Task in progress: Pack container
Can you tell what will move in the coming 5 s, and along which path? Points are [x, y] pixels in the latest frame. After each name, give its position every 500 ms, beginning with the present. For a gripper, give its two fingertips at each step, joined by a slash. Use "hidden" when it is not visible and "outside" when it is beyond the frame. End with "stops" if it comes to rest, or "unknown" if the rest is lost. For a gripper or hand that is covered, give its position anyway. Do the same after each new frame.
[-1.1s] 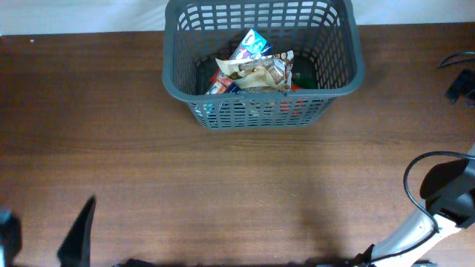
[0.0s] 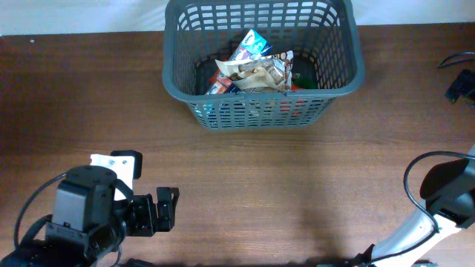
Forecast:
robot's left gripper: [134, 189]/[179, 188] [147, 135]/[191, 143] [137, 158]/[178, 167] [127, 153]/[171, 161] [119, 154]/[164, 160] [133, 159]/[173, 165] [138, 162]/[177, 169] stops

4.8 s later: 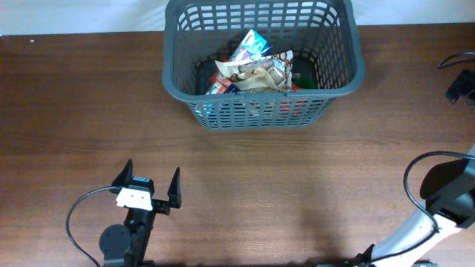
robot's right gripper: [458, 102]/outside [460, 100]/outside outside outside [438, 88]/outside [389, 139]/[434, 145] [373, 148]/[413, 154] [359, 152]/[396, 158] [349, 156]/[385, 161] stops

